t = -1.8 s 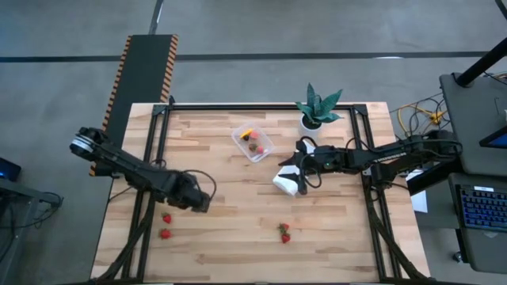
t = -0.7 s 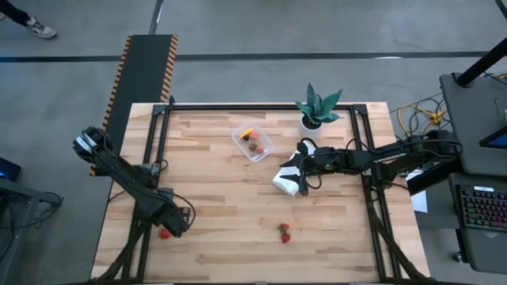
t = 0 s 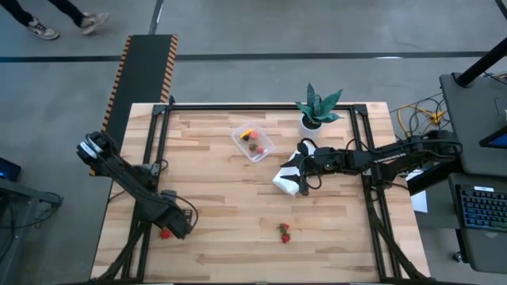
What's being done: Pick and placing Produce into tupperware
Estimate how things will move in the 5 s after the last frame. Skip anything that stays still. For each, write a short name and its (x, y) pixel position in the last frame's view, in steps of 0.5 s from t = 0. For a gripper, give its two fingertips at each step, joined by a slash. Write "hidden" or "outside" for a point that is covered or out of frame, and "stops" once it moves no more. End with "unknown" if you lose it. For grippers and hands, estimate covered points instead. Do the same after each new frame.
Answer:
red strawberry: hidden hidden hidden (208, 188) (223, 191) (245, 194) (258, 191) (263, 185) (267, 179) stops
robot's left gripper: (160, 218)/(174, 219) (162, 218)/(172, 219) (164, 219)/(171, 220) (196, 197)/(202, 199) (226, 191)/(228, 197) (248, 193)/(248, 200) (262, 188)/(261, 196) (269, 175)/(269, 182) stops
robot's right gripper: (280, 176)/(280, 167) (280, 176)/(280, 167) (280, 176)/(280, 167) (280, 176)/(280, 167) (279, 182)/(278, 172) (279, 188)/(276, 170) (279, 193)/(277, 174) (277, 192)/(276, 175) (267, 188)/(267, 172) stops

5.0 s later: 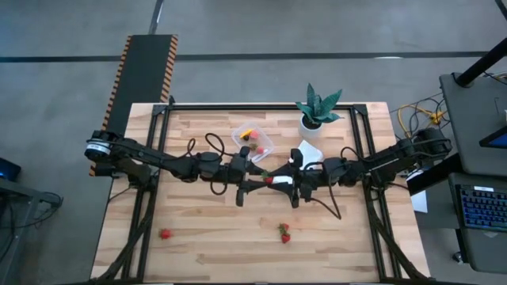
red strawberry: (267, 177) (267, 177) (265, 173) hidden (248, 238) (244, 247) (243, 248) hidden hidden hidden hidden
robot's left gripper: (271, 174)/(270, 182) (271, 173)/(270, 184) (269, 169)/(269, 182) (266, 165)/(266, 178) (243, 195)/(242, 207) (244, 228)/(242, 240) (244, 240)/(241, 254) (247, 241)/(242, 257) (246, 240)/(241, 255) (245, 243)/(242, 251) (247, 242)/(244, 249)
robot's right gripper: (267, 185)/(267, 176) (267, 185)/(267, 176) (267, 177)/(267, 171) (268, 170)/(268, 169) (270, 175)/(270, 175) (270, 182)/(270, 182) (271, 188)/(271, 188) stops

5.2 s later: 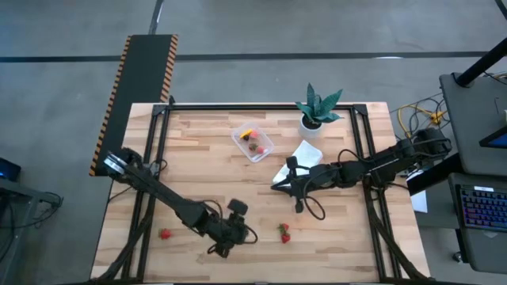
red strawberry: hidden (251, 190) (252, 154) hidden hidden hidden hidden hidden hidden (244, 142) (244, 142)
robot's left gripper: (248, 228)/(245, 235) (254, 186)/(253, 193) (254, 150)/(253, 157) (249, 134)/(248, 140) (249, 135)/(249, 141) (250, 136)/(250, 142) (251, 134)/(250, 143) (253, 131)/(253, 141) (256, 135)/(257, 146) (258, 166)/(257, 178) (256, 186)/(255, 198)
robot's right gripper: (271, 187)/(271, 187) (274, 185)/(274, 185) (274, 184)/(274, 184) (274, 184)/(274, 184) (275, 183)/(275, 183) (275, 183)/(275, 183) (275, 183)/(275, 183) (275, 183)/(275, 183) (277, 184)/(277, 184) (290, 192)/(290, 192) (295, 208)/(295, 208)

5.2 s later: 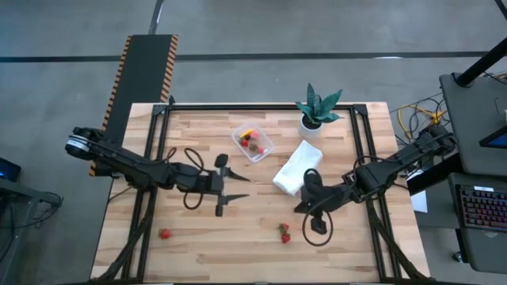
robot's left gripper: (250, 181)/(250, 194) (235, 174)/(235, 187) (231, 176)/(230, 188) (232, 173)/(232, 185) stops
robot's right gripper: (295, 210)/(295, 210) (291, 217)/(291, 217) (291, 236)/(291, 236) (292, 239)/(292, 239) (283, 250)/(292, 246) (283, 238)/(296, 232) (280, 239)/(293, 233) (279, 239)/(292, 235) (280, 239)/(291, 236) stops

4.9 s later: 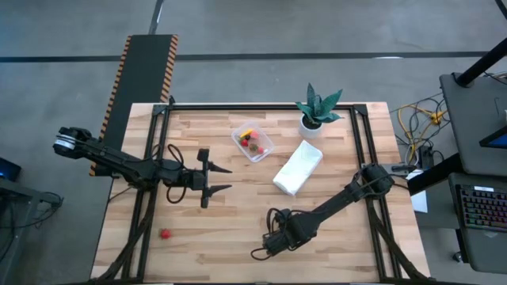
robot's right gripper: (282, 239)/(288, 237) (291, 241)/(298, 239) (304, 223)/(310, 221) (290, 183)/(296, 179) (272, 151)/(277, 146) (261, 140)/(265, 135) stops

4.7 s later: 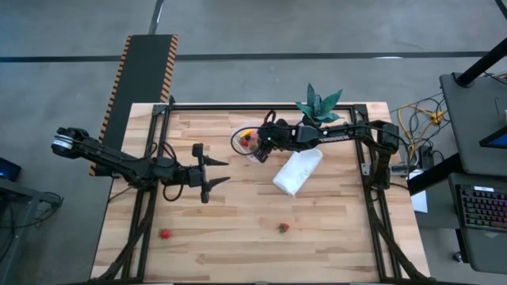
robot's left gripper: (229, 165)/(230, 176) (229, 165)/(230, 176) (229, 165)/(230, 176) (229, 165)/(230, 176) (229, 164)/(230, 176) (228, 163)/(231, 173) (215, 201)/(221, 206) (185, 235)/(194, 240) (171, 246)/(182, 250) (165, 236)/(179, 240) (158, 235)/(172, 240)
robot's right gripper: (259, 142)/(262, 137) (260, 142)/(263, 138) (259, 143)/(263, 138) (258, 144)/(264, 137) (257, 151)/(263, 142) (263, 171)/(266, 160) (265, 173)/(268, 162) stops

